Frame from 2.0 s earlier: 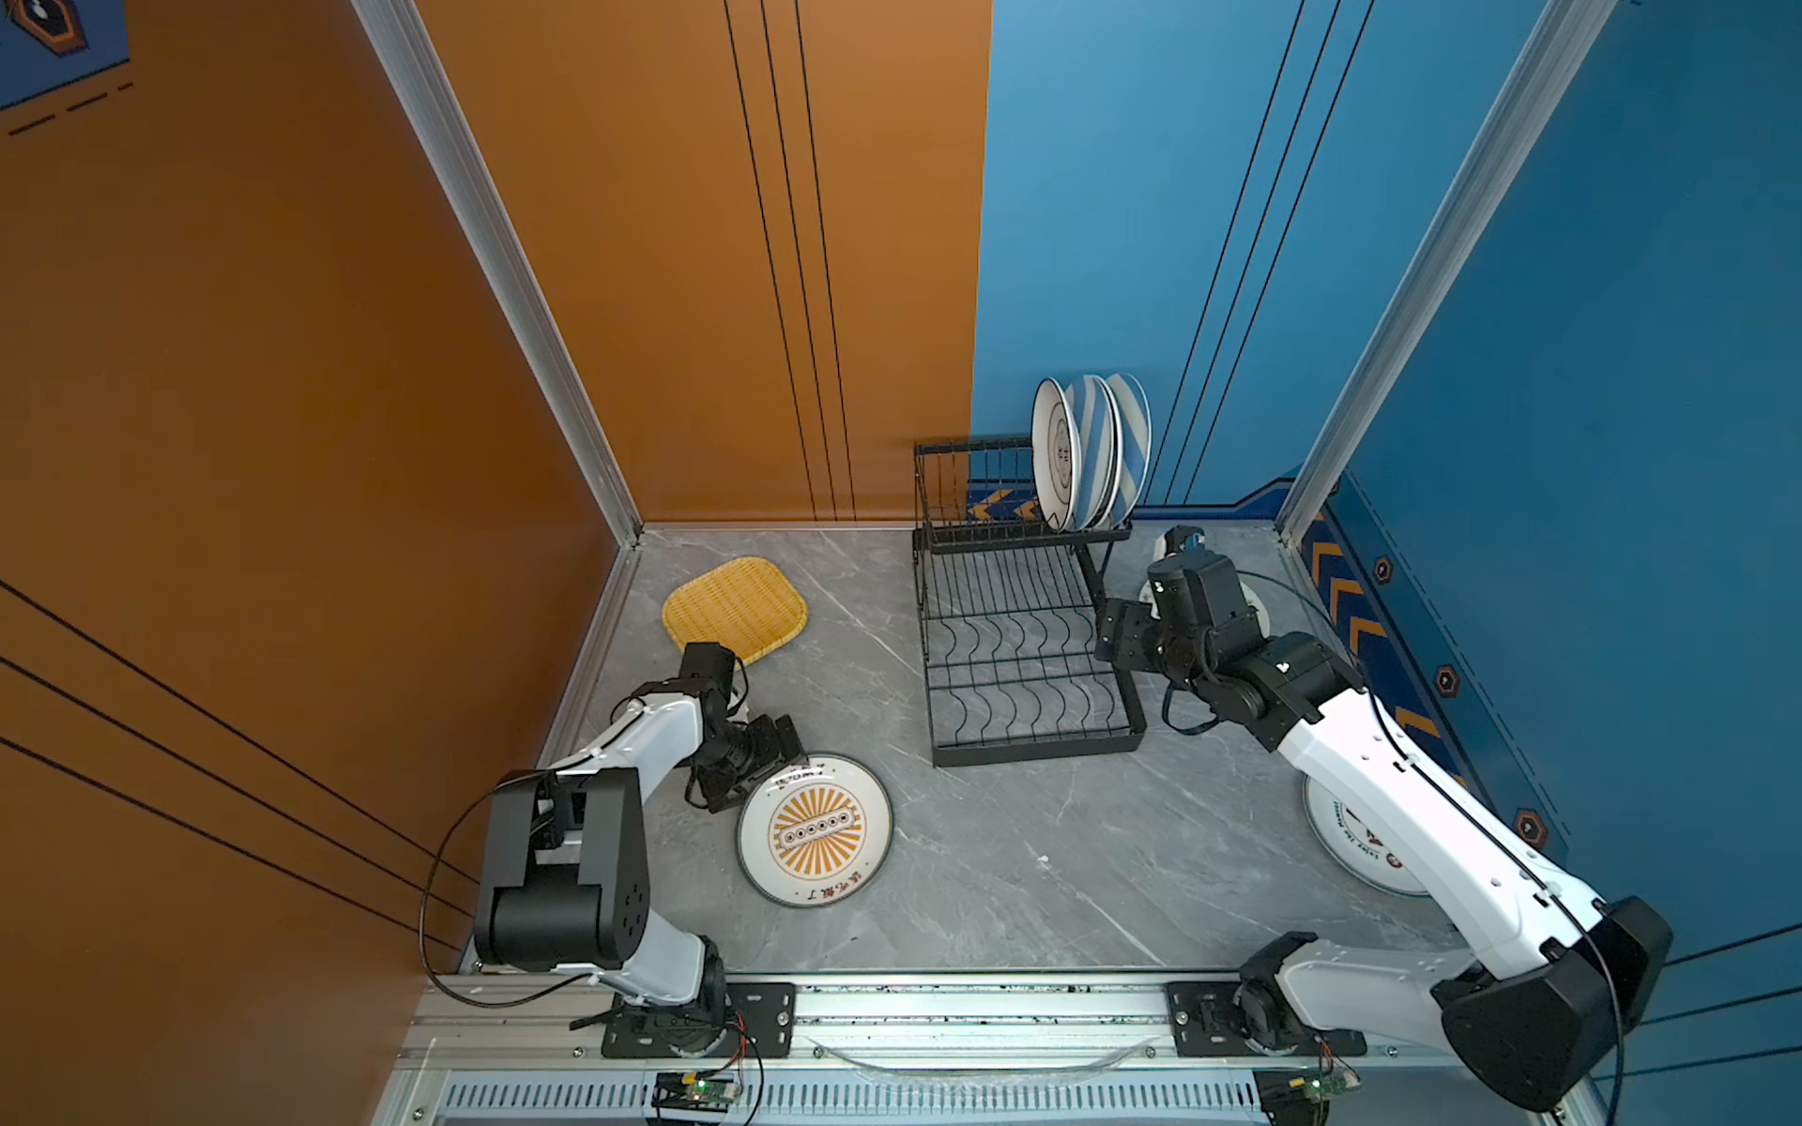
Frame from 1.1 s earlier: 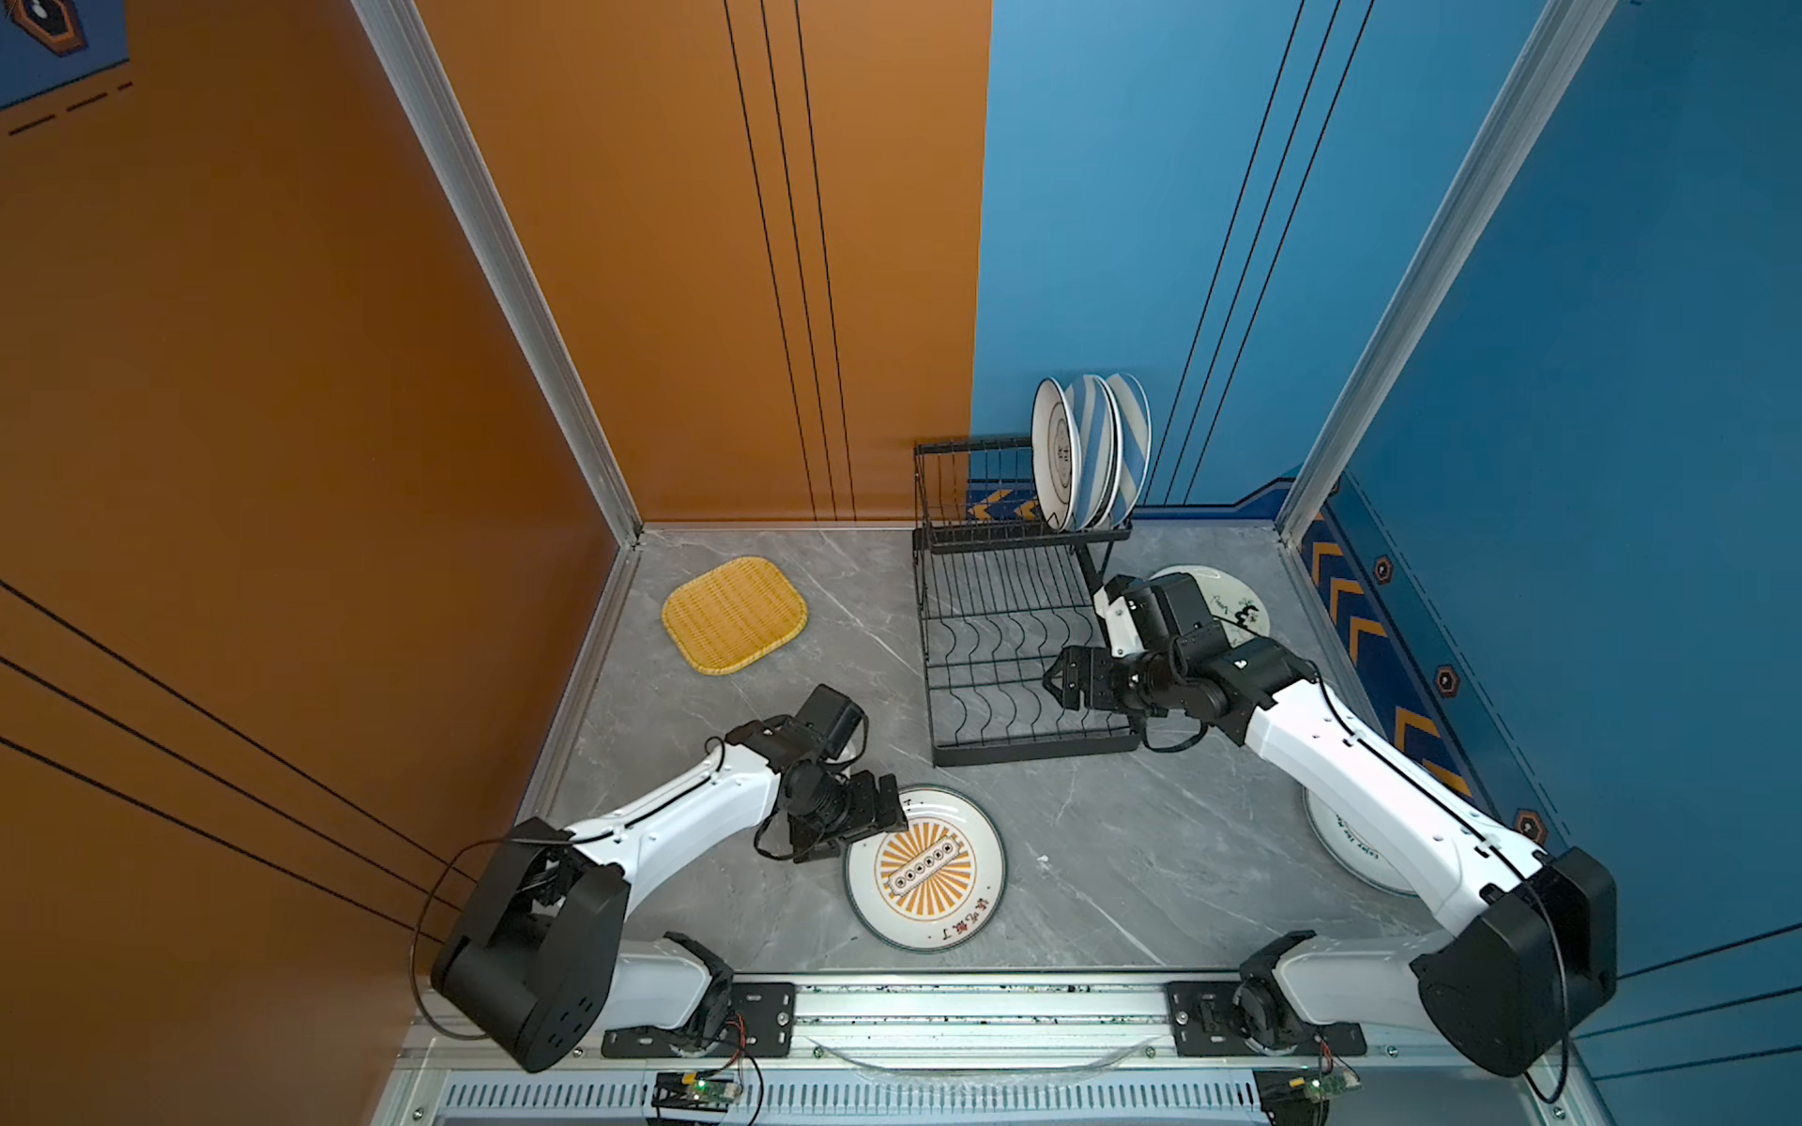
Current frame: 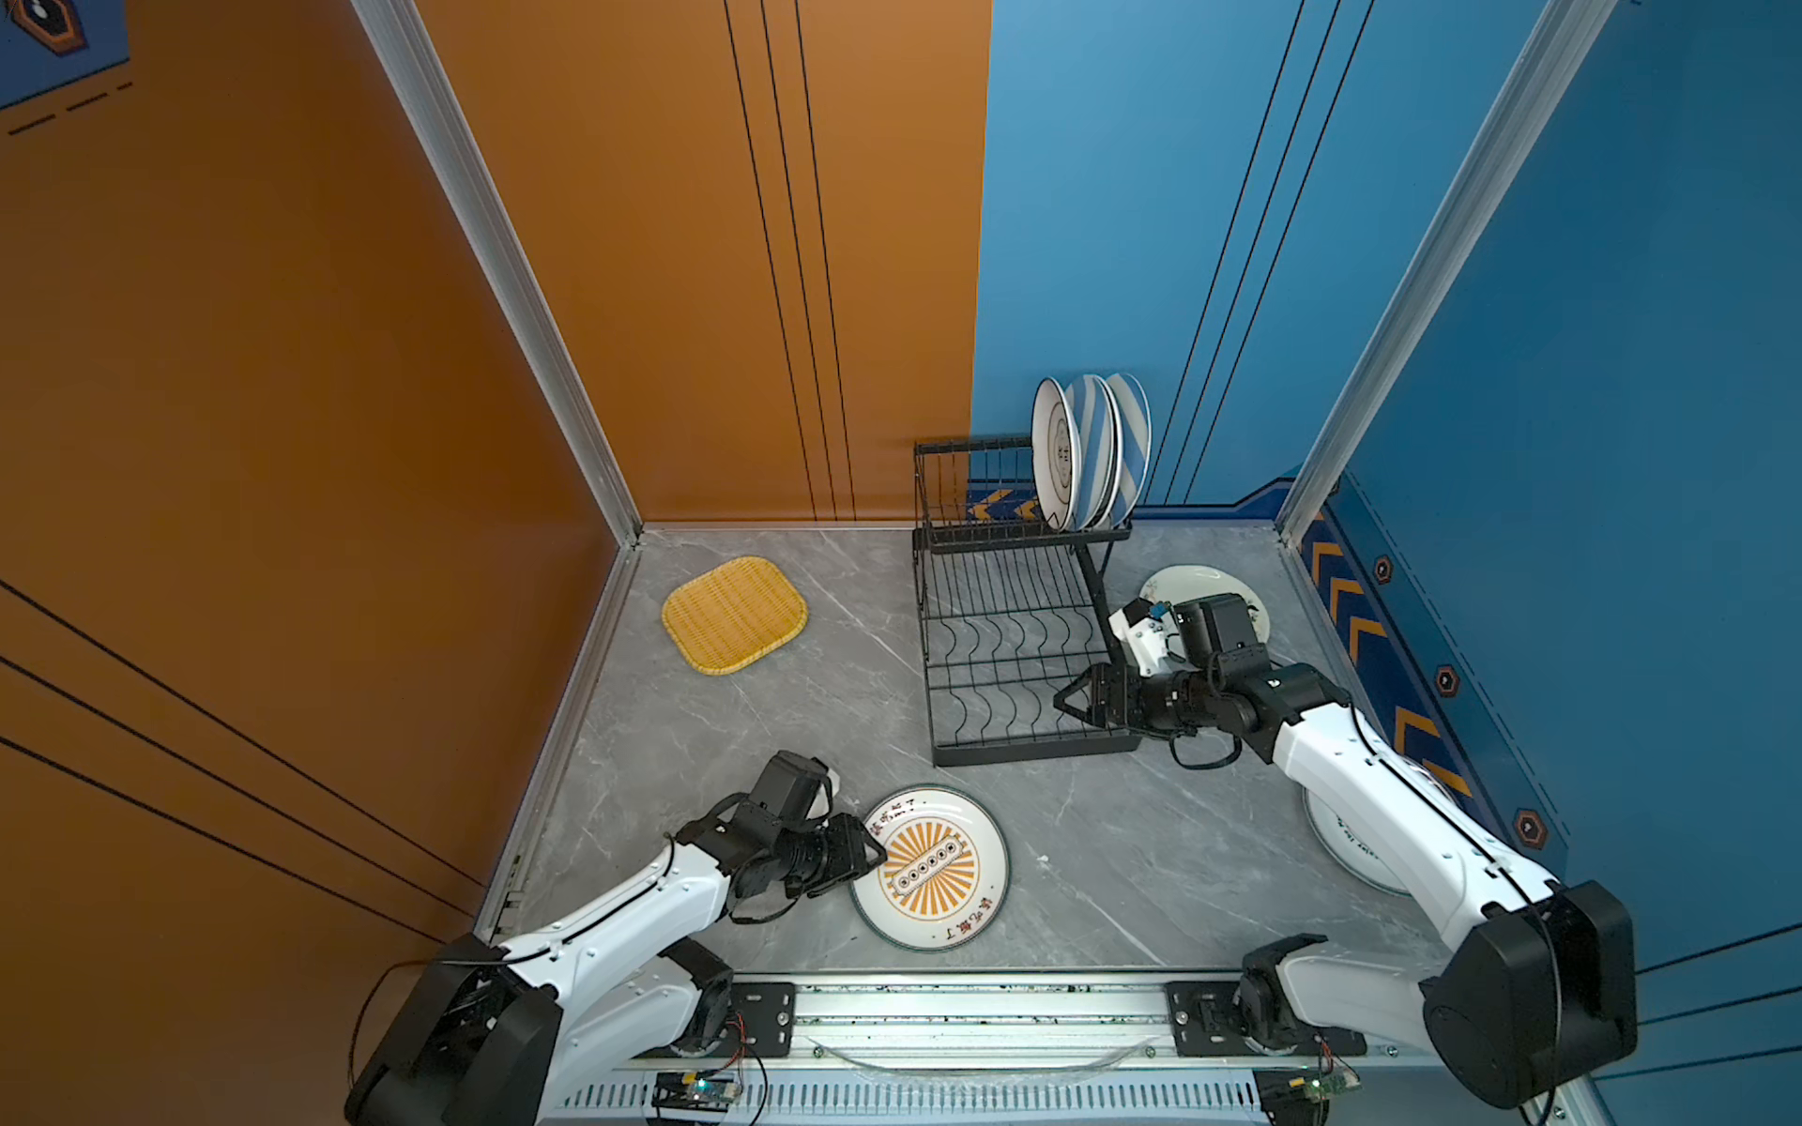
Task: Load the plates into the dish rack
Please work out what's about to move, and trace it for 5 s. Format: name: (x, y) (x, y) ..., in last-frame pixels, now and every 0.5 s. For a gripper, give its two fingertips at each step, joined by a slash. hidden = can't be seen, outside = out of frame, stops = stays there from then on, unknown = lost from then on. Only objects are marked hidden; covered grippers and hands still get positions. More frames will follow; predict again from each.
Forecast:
white plate with orange sunburst: (929, 867) (948, 866) (962, 860) (994, 785) (1005, 715) (1014, 695) (1008, 681) (1035, 623) (1072, 536) (1031, 467) hidden
robot's left gripper: (858, 871)/(886, 858) (883, 870)/(888, 868) (892, 868)/(896, 866) (921, 788)/(925, 786) (935, 719)/(938, 717) (943, 701)/(946, 699) (935, 683)/(942, 678) (881, 690)/(925, 664) (872, 698)/(921, 673) (861, 688)/(910, 664) (855, 697)/(904, 673)
robot's right gripper: (1057, 702)/(1101, 713) (1054, 703)/(1098, 715) (1053, 703)/(1095, 717) (1045, 708)/(1077, 724) (1045, 697)/(1063, 715) (1046, 671)/(1049, 678) (1042, 666)/(1044, 669) (1078, 625)/(1083, 627) (1114, 515)/(1121, 515) (1051, 443)/(1059, 441) (1028, 414)/(1035, 412)

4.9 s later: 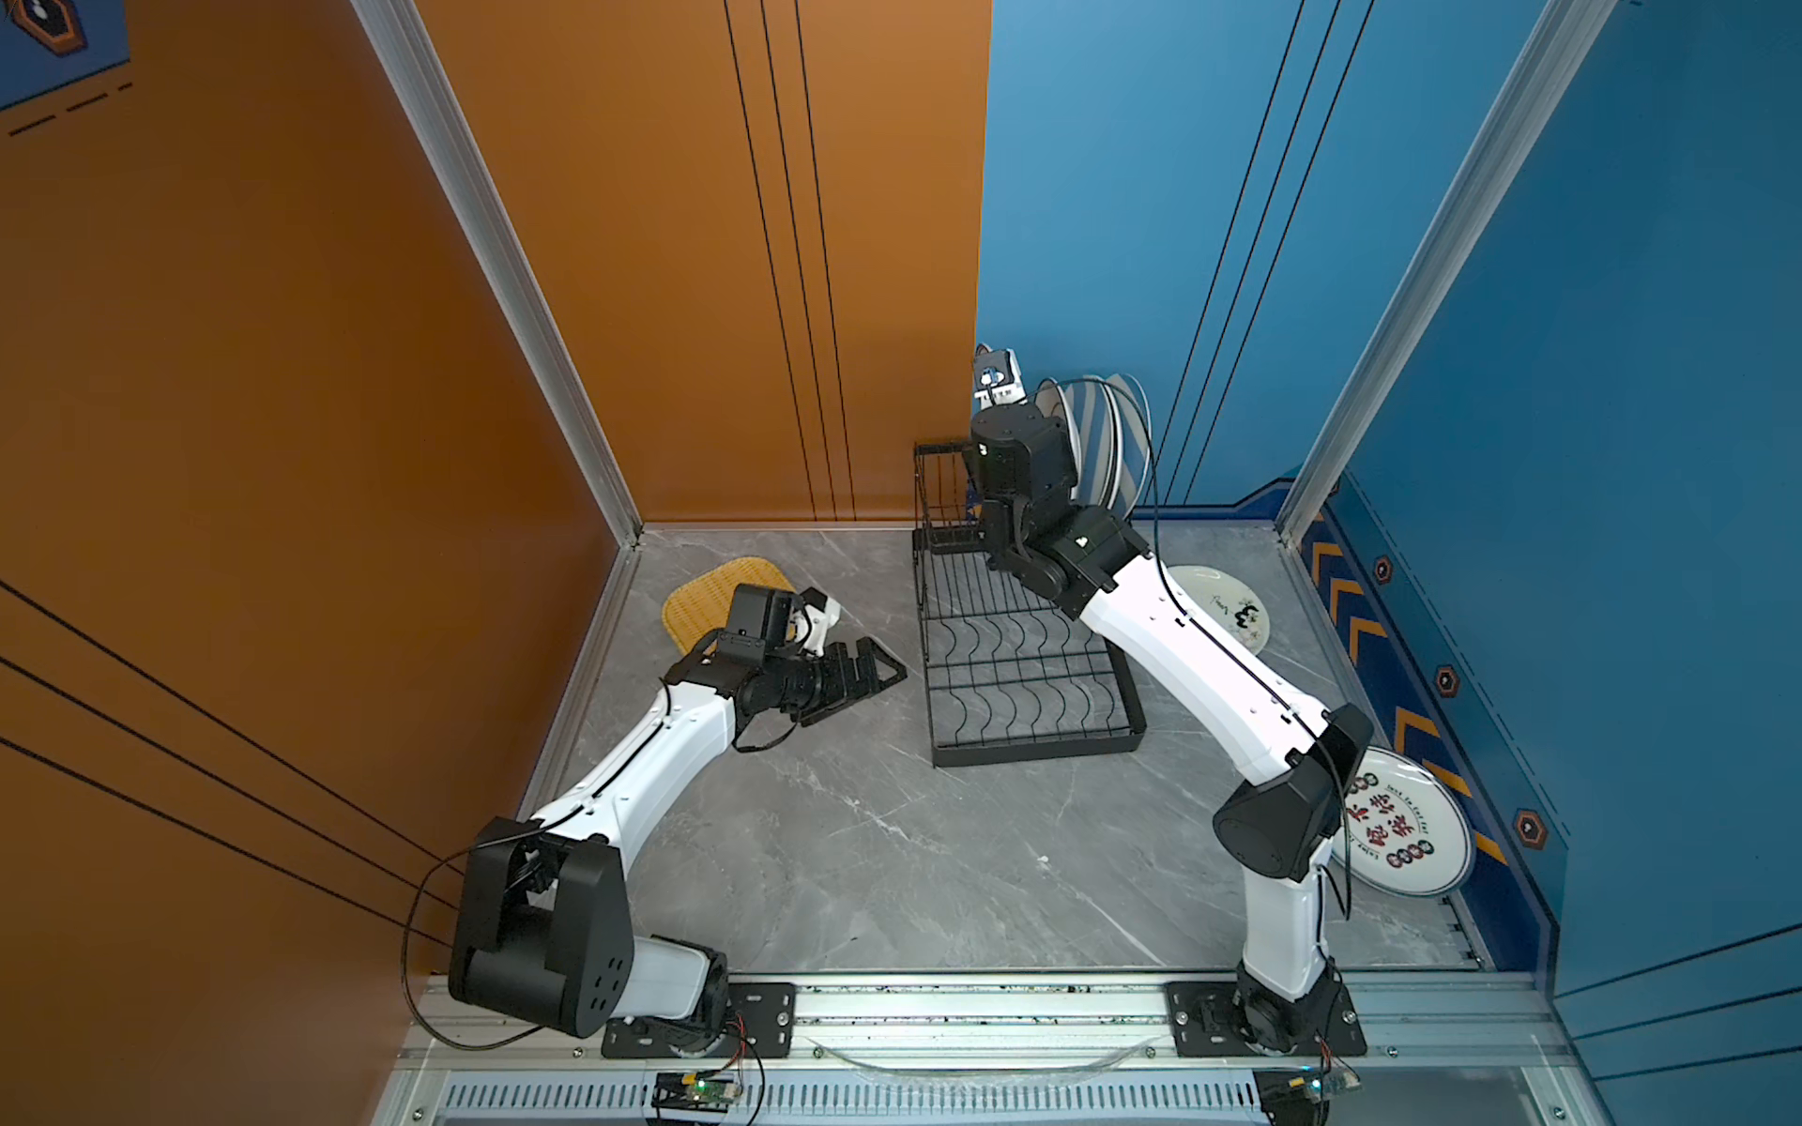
robot's right gripper: (1026, 415)/(1033, 414) (1050, 409)/(1057, 407) (1056, 414)/(1063, 413) (1052, 435)/(1058, 434) (1049, 438)/(1066, 436) (1033, 443)/(1070, 437) (1064, 438)/(1115, 435) (1170, 562)/(1223, 571) (1328, 698)/(1380, 738) (1333, 766)/(1384, 819) (1297, 778)/(1346, 829)

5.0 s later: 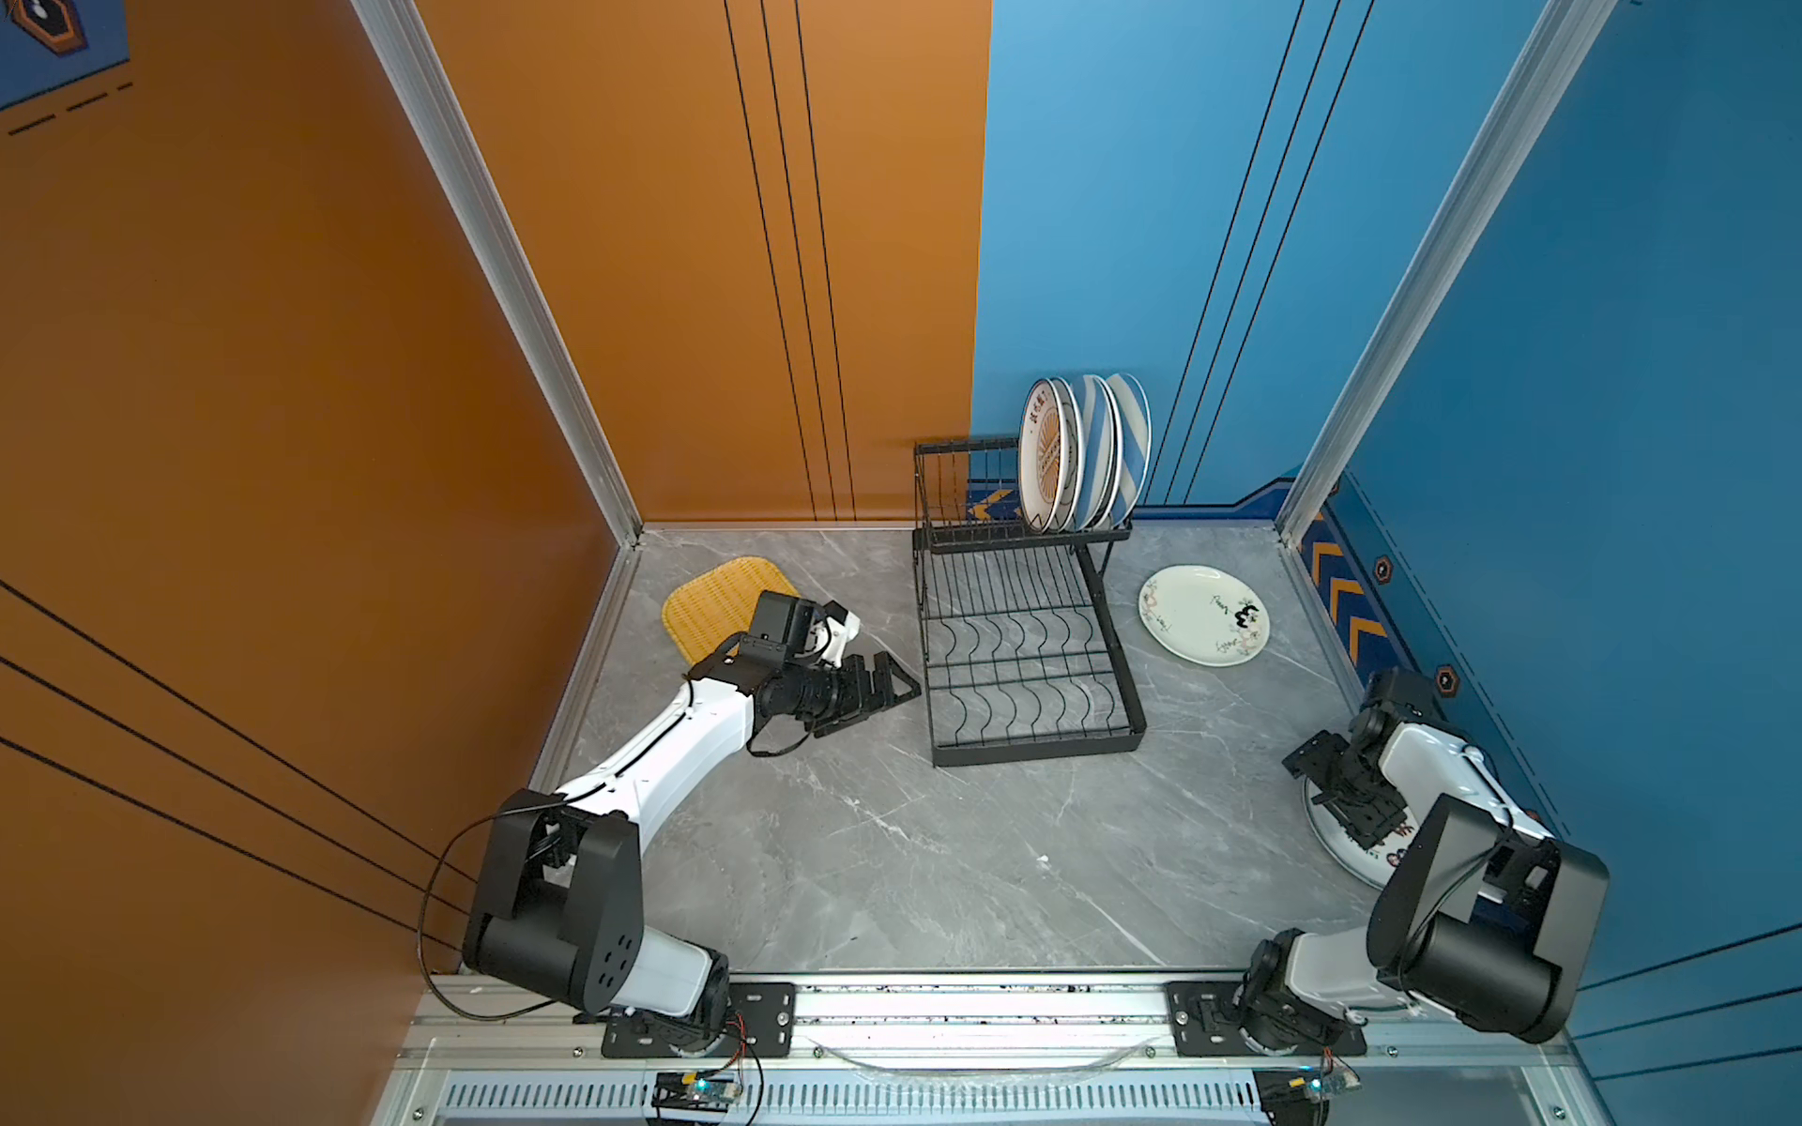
white plate with red characters: (1385, 819) (1385, 819) (1371, 818) (1329, 814) (1295, 808) (1295, 814) (1298, 819) (1298, 814) (1298, 814) (1272, 804) (1261, 801)
robot's right gripper: (1299, 777)/(1348, 829) (1308, 782)/(1353, 834) (1279, 767)/(1321, 815) (1237, 744)/(1279, 786) (1194, 731)/(1236, 768) (1193, 743)/(1236, 782) (1196, 755)/(1240, 795) (1314, 771)/(1363, 842) (1354, 777)/(1402, 849) (1312, 762)/(1355, 829) (1286, 734)/(1332, 794)

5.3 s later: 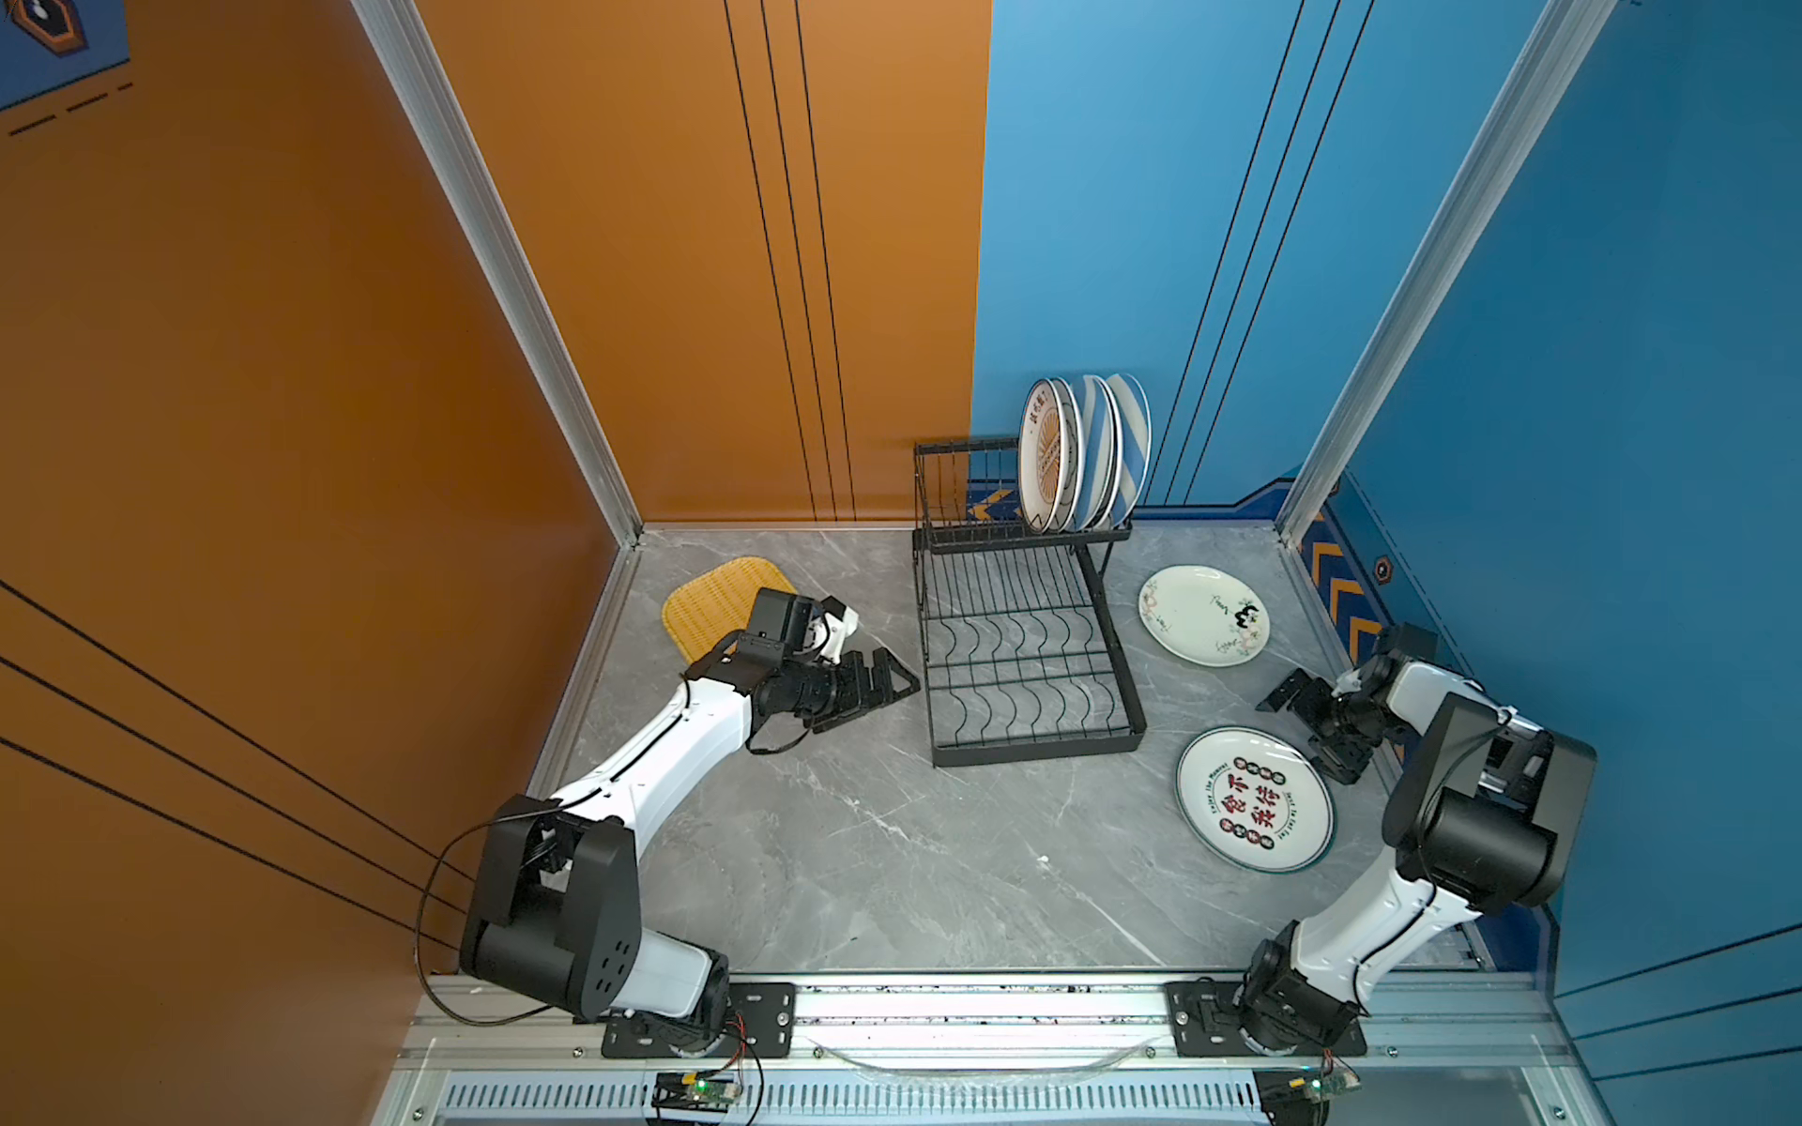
white plate with red characters: (1256, 799) (1223, 817) (1207, 835) (1194, 839) (1138, 835) (1105, 833) (1064, 835) (1037, 836) (1028, 837) (1004, 841) (996, 837)
robot's left gripper: (868, 708)/(919, 686) (865, 714)/(916, 693) (864, 718)/(915, 697) (861, 726)/(912, 706) (855, 738)/(906, 719) (852, 753)/(904, 737) stops
robot's right gripper: (1259, 708)/(1308, 761) (1202, 711)/(1254, 755) (1235, 736)/(1285, 791) (1230, 778)/(1279, 840) (1158, 788)/(1210, 843) (1129, 799)/(1180, 849) (1086, 794)/(1137, 833) (1062, 814)/(1104, 840) (1076, 839)/(1100, 853) (1067, 856)/(1073, 858) (1062, 845)/(1065, 847)

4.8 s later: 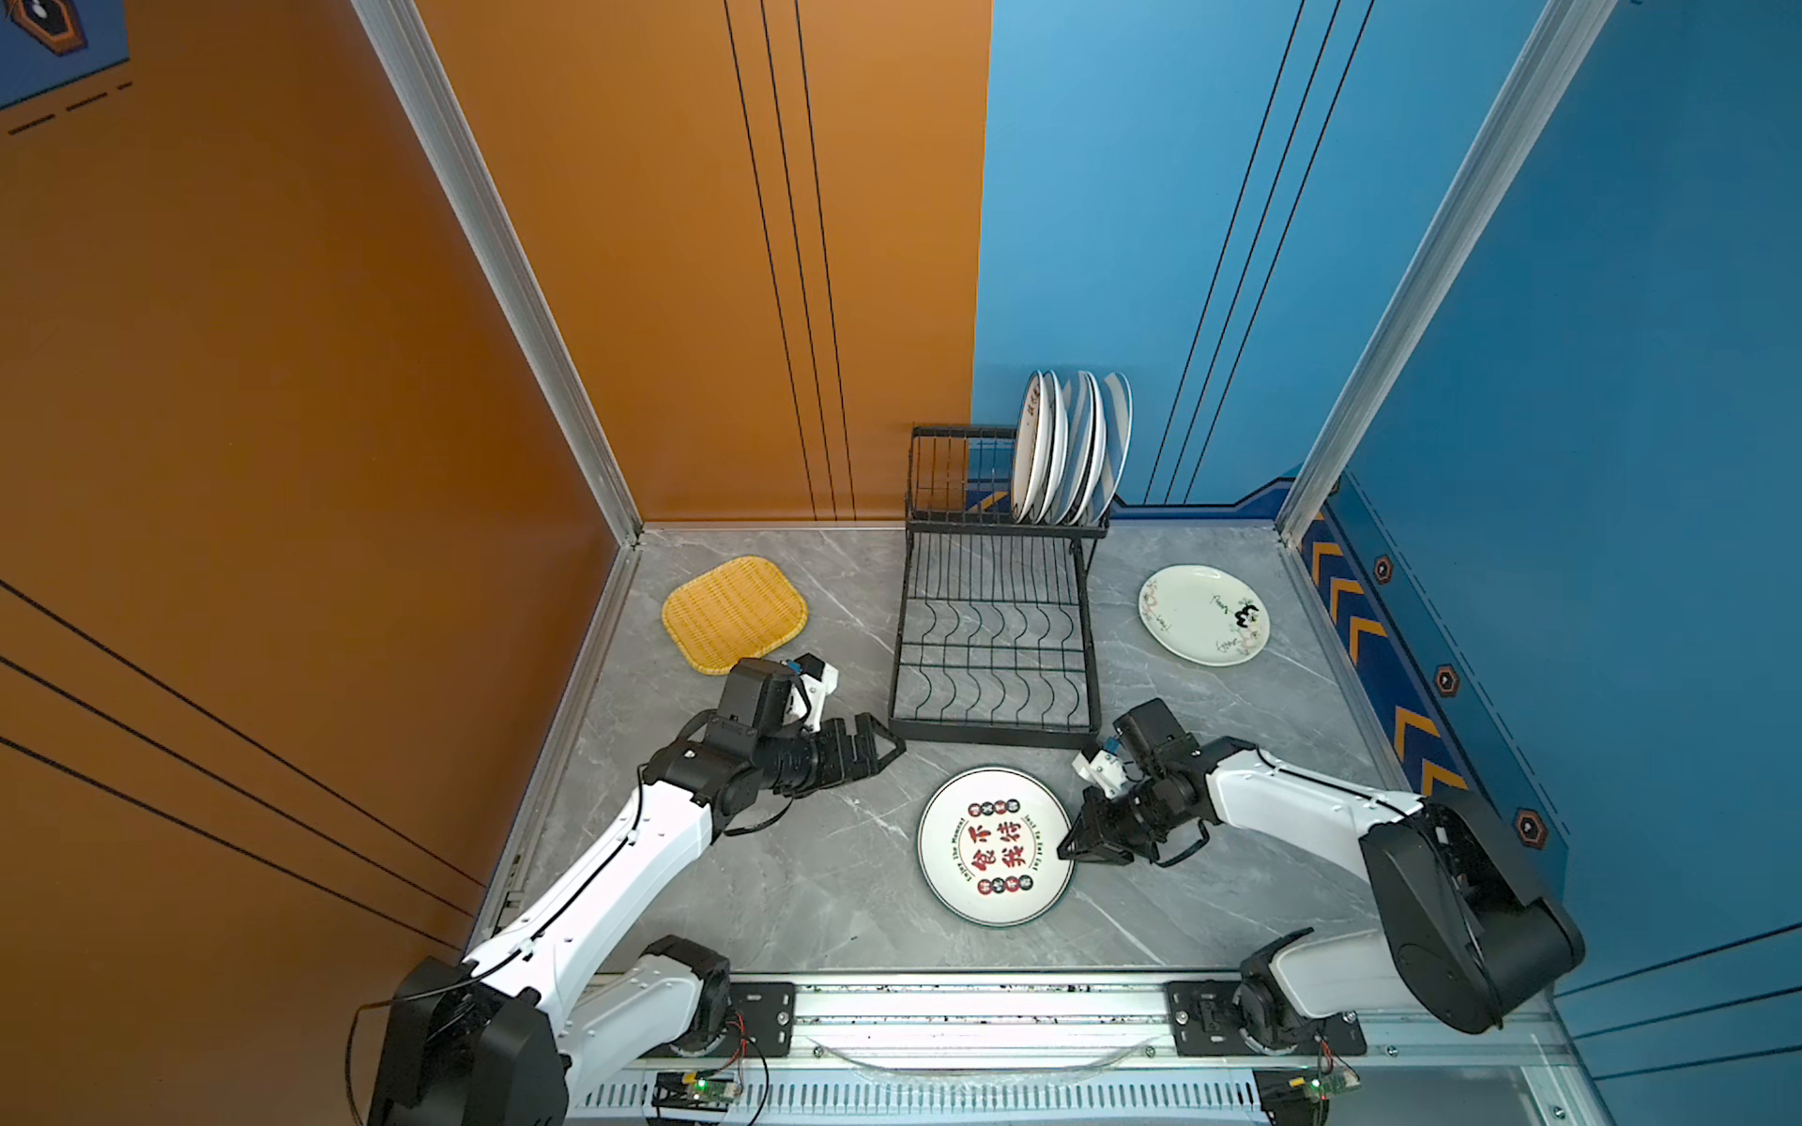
white plate with red characters: (994, 844) (995, 809) (990, 747) (986, 709) (986, 691) (987, 685) (980, 676) (994, 613) (1011, 531) (1021, 465) (1045, 414)
robot's left gripper: (850, 765)/(904, 748) (863, 773)/(915, 756) (898, 742)/(931, 731) (928, 698)/(935, 695) (932, 677)/(935, 675) (933, 670)/(935, 668) (925, 660)/(928, 658) (880, 646)/(907, 627) (849, 676)/(889, 658) (868, 688)/(916, 676) (897, 678)/(945, 669)
robot's right gripper: (1062, 857)/(1067, 858) (1063, 825)/(1066, 826) (1057, 759)/(1059, 761) (1050, 731)/(1052, 733) (1038, 688)/(1054, 703) (1024, 661)/(1032, 672) (1020, 663)/(1022, 665) (1038, 604)/(1043, 606) (1059, 514)/(1065, 516) (1074, 448)/(1081, 449) (1084, 411)/(1091, 412)

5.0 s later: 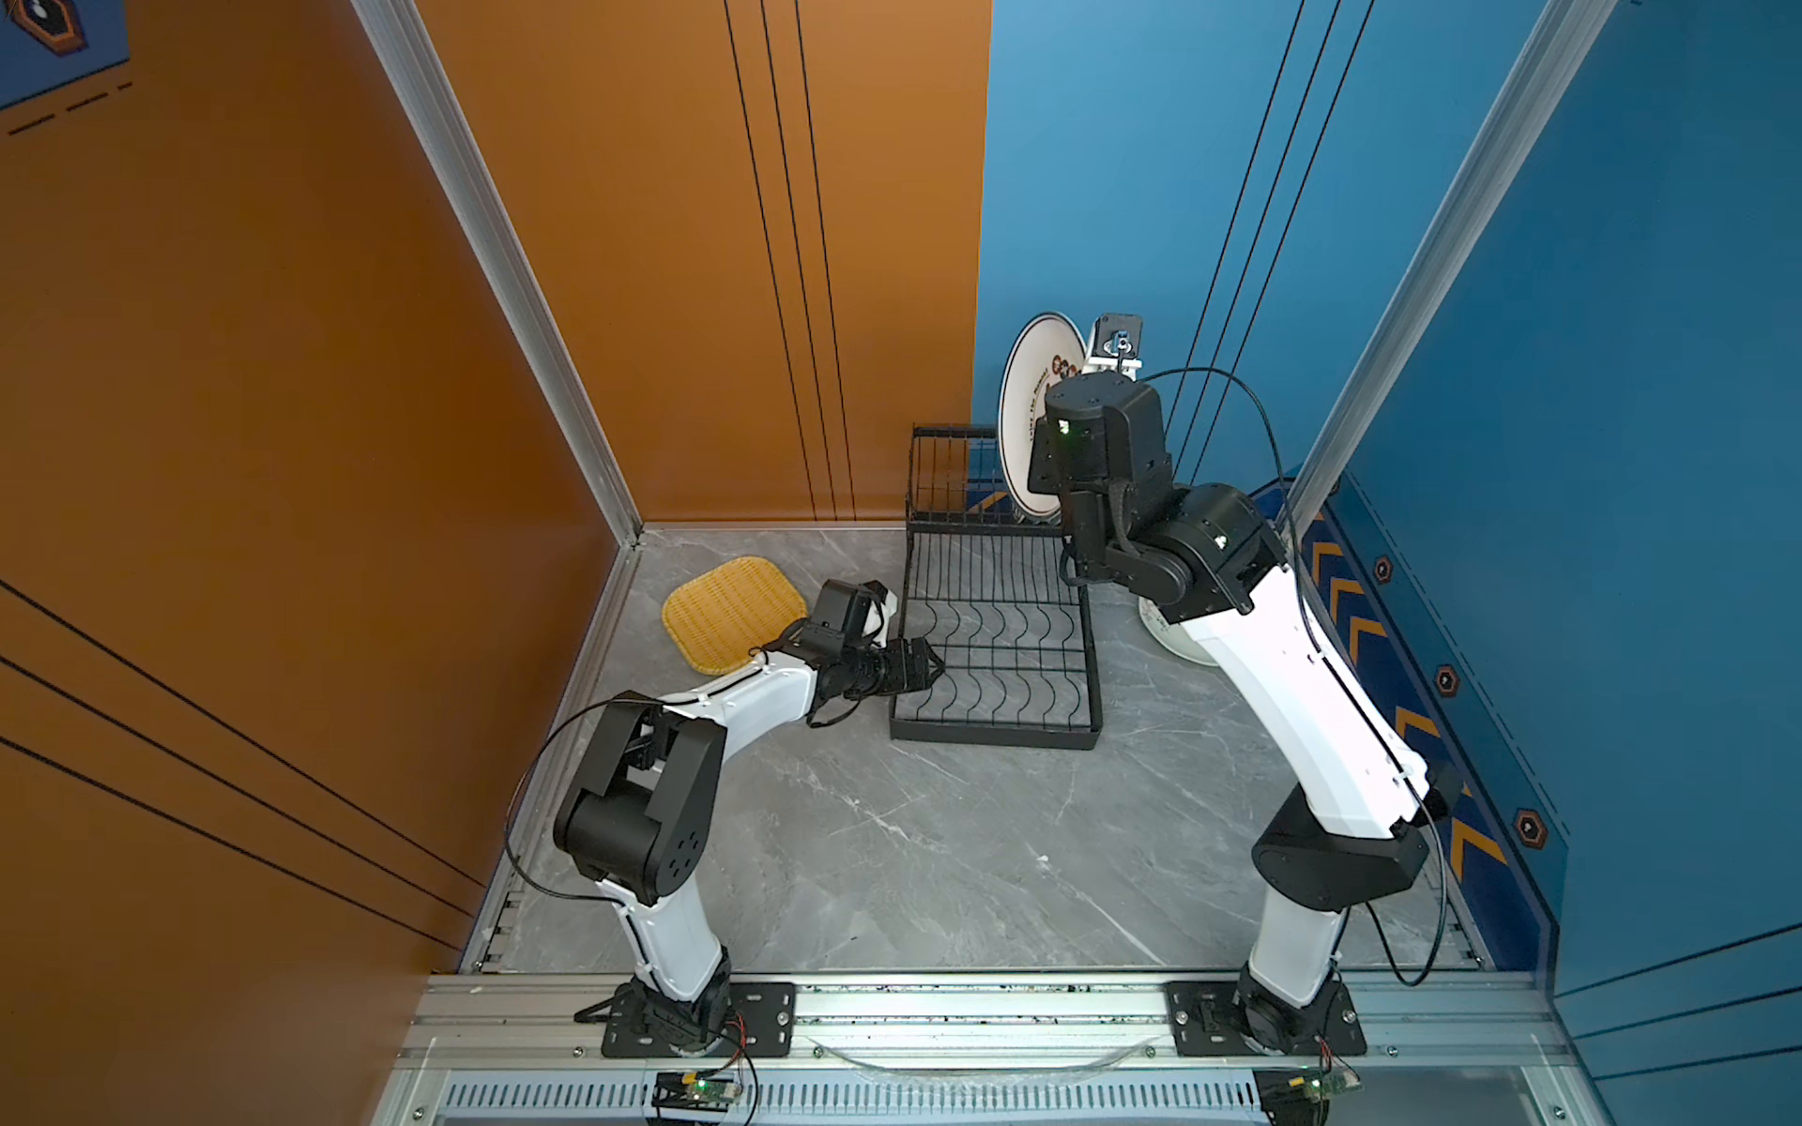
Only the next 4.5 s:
white plate with red characters: (1045, 414) (1045, 410) (1057, 406) (1043, 429) (1042, 431) (1046, 437) stops
black wire dish rack: (997, 597) (1027, 603) (1041, 605) stops
robot's left gripper: (897, 677)/(945, 669) (937, 696)/(980, 692) (955, 709)/(1001, 704) (904, 695)/(954, 683) (894, 695)/(946, 682) (889, 693)/(941, 678) (887, 693)/(938, 678) (882, 689)/(932, 673) (825, 680)/(877, 656) (701, 684)/(753, 643)
robot's right gripper: (1083, 412)/(1091, 413) (1083, 401)/(1091, 402) (1082, 395)/(1089, 395) (1064, 427)/(1070, 425) (1065, 425)/(1071, 424) (1064, 429)/(1069, 428) (1054, 439)/(1065, 437) (1044, 440)/(1077, 432) (1059, 421)/(1115, 413) (1083, 499)/(1146, 495)

